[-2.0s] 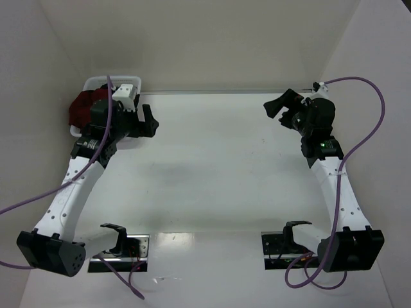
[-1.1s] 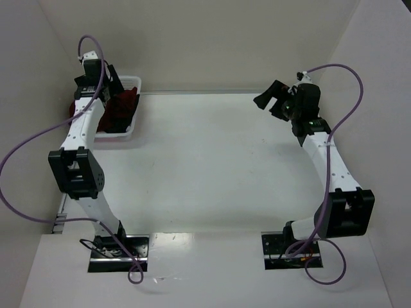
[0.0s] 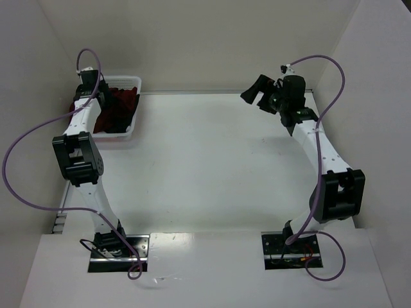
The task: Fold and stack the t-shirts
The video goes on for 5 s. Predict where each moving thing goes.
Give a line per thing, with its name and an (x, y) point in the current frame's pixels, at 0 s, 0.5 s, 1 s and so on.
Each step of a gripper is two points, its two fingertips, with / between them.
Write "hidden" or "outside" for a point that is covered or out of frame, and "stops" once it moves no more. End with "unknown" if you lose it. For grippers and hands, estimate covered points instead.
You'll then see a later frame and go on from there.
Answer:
dark red t-shirt: (104, 109) (109, 101) (124, 80) (188, 118) (201, 139) (194, 131) (194, 137) (191, 137) (191, 133) (208, 101) (206, 113)
robot's left gripper: (94, 108)/(108, 103) (103, 101)/(103, 101) (135, 53)/(135, 53) (184, 118)/(184, 118) (190, 123)/(190, 123) (185, 116)/(185, 116) (183, 115)/(183, 115) (176, 114)/(176, 114) (170, 114)/(170, 114) (150, 100)/(150, 100) (141, 96)/(141, 96)
robot's right gripper: (242, 95)/(257, 102) (241, 79)/(257, 86) (236, 68)/(253, 74) (255, 86)/(274, 91) (228, 136)/(245, 137) (222, 142)/(239, 148) (215, 153)/(234, 154) (217, 153)/(231, 155) (227, 147)/(227, 147) (271, 56)/(271, 56) (285, 65)/(285, 65)

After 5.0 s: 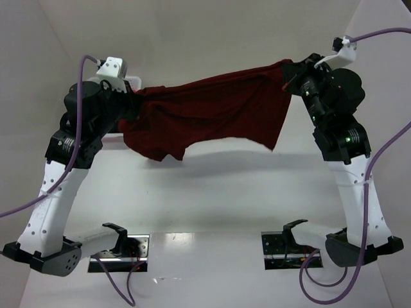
dark red t-shirt: (205, 112) (209, 132) (207, 171) (208, 167) (211, 161) stops
robot's left gripper: (141, 96)/(141, 96) (130, 103)/(130, 103) (167, 139)/(167, 139) (178, 130)/(178, 130) (167, 128)/(183, 132) (155, 144)/(170, 142) (163, 137)/(173, 133) (159, 136)/(167, 132) (166, 134)/(174, 131) (176, 139)/(176, 139) (187, 152)/(197, 153)
robot's right gripper: (284, 63)/(284, 63) (302, 98)/(302, 98) (274, 138)/(274, 138) (266, 132)/(266, 132) (267, 127)/(267, 127) (273, 134)/(273, 134) stops

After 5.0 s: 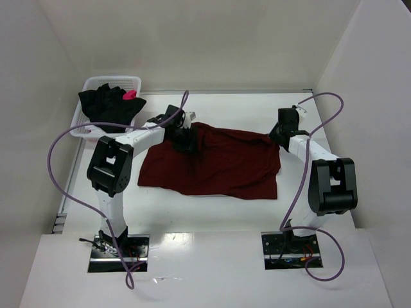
dark red t-shirt: (211, 162) (211, 162) (211, 162) (212, 161) (212, 161) (212, 161) (213, 159) (215, 142) (217, 122) (219, 142) (221, 165)
robot's left gripper: (187, 152)/(197, 153) (161, 141)/(173, 139) (164, 145)/(174, 142) (166, 143)/(175, 140) (170, 142)/(176, 139) (173, 139)/(174, 139) (171, 133)/(171, 133) (158, 92)/(158, 92) (130, 83)/(130, 83) (82, 57)/(82, 57) (147, 58)/(147, 58)
robot's right gripper: (274, 136)/(274, 136) (275, 136)/(275, 136) (275, 136)/(275, 136) (275, 136)/(275, 136) (275, 136)/(275, 136) (275, 136)/(275, 136) (275, 133)/(275, 133) (282, 100)/(282, 100) (308, 85)/(308, 85) (343, 80)/(343, 80) (285, 113)/(285, 113)

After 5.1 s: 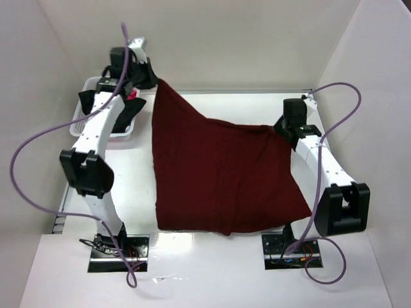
dark red t-shirt: (222, 171) (229, 151) (231, 137) (228, 132) (217, 121) (225, 149) (230, 157) (231, 161) (231, 126) (191, 89) (219, 138)
robot's left gripper: (160, 80)/(160, 80) (177, 75)/(177, 75) (173, 70)/(173, 70) (186, 60)/(186, 60) (117, 49)/(117, 49) (111, 94)/(111, 94) (186, 80)/(186, 80) (180, 88)/(180, 88) (177, 54)/(177, 54) (48, 63)/(48, 63) (101, 34)/(101, 34)
robot's right gripper: (280, 127)/(280, 127) (275, 113)/(275, 113) (287, 98)/(287, 98) (290, 95)/(290, 95) (341, 83)/(341, 83) (326, 86)/(326, 86) (292, 107)/(292, 107) (286, 120)/(286, 120) (289, 73)/(289, 73) (351, 63)/(351, 63) (337, 80)/(337, 80)

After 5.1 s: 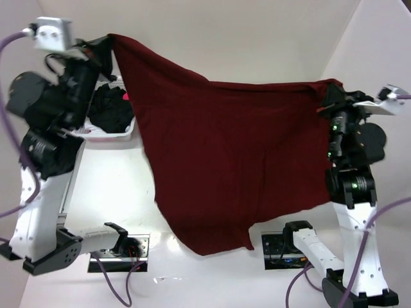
dark red t-shirt: (225, 148) (218, 145) (221, 154) (223, 148) (225, 141) (226, 137) (226, 141) stops
robot's left gripper: (110, 34)/(110, 34) (167, 67)/(167, 67) (172, 76)/(172, 76) (154, 61)/(154, 61) (165, 69)/(165, 69) (166, 74)/(166, 74) (168, 83)/(168, 83) stops
robot's right gripper: (332, 82)/(332, 82) (299, 120)/(299, 120) (287, 117)/(287, 117) (278, 89)/(278, 89) (275, 97)/(275, 97) (278, 93)/(278, 93) (271, 100)/(272, 101) (265, 100)/(270, 104) (263, 105)/(269, 109) (262, 106)/(268, 110) (262, 108)/(262, 108)

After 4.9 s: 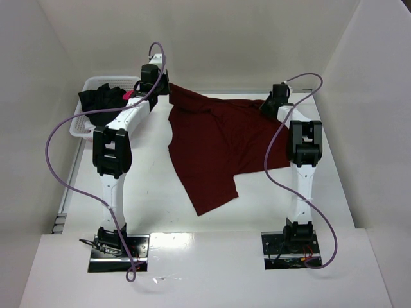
dark red t-shirt: (225, 144) (226, 141) (230, 144) (234, 148) stops
robot's left gripper: (169, 85)/(169, 85) (171, 87)/(171, 87) (190, 95)/(190, 95) (199, 133)/(199, 133) (200, 139)/(200, 139) (195, 141)/(195, 141) (184, 131)/(202, 134) (186, 119)/(199, 118) (195, 122)/(198, 122) (195, 126)/(195, 126) (195, 128)/(195, 128)
robot's right gripper: (261, 109)/(261, 109) (273, 92)/(273, 92) (285, 98)/(285, 98) (290, 100)/(290, 100) (288, 106)/(288, 106) (287, 117)/(287, 117) (285, 118)/(292, 125) (285, 117)/(292, 123) (285, 117)/(290, 121) (286, 117)/(286, 117) (290, 116)/(290, 116)

